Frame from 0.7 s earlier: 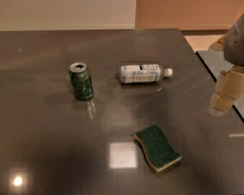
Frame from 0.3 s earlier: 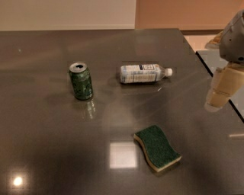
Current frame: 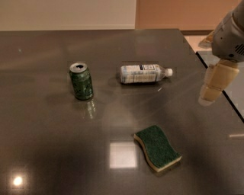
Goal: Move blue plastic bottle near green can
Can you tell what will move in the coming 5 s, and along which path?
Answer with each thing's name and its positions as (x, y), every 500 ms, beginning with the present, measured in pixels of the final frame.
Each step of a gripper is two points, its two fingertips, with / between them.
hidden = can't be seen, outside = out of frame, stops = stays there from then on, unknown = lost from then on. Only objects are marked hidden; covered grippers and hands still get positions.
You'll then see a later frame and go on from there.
plastic bottle with blue and white label: (144, 74) (144, 74) (144, 74) (144, 74) (144, 74) (144, 74) (144, 74) (143, 74) (142, 75) (135, 78) (127, 81)
robot gripper: (205, 102)/(200, 45) (192, 94)/(185, 43) (181, 88)/(173, 44) (172, 85)/(164, 46) (165, 86)/(157, 50) (159, 88)/(150, 53) (153, 86)/(146, 60) (149, 83)/(144, 66) (147, 82)/(142, 67) (141, 85)/(135, 69) (133, 89)/(127, 72)

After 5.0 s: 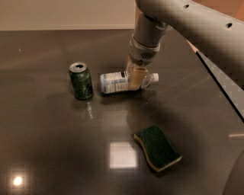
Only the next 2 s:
plastic bottle with blue and white label: (127, 81) (123, 84) (122, 85) stops
robot gripper: (133, 89)/(127, 72) (130, 92)/(123, 75) (129, 95)/(121, 72) (130, 98)/(120, 67) (130, 101)/(119, 62)

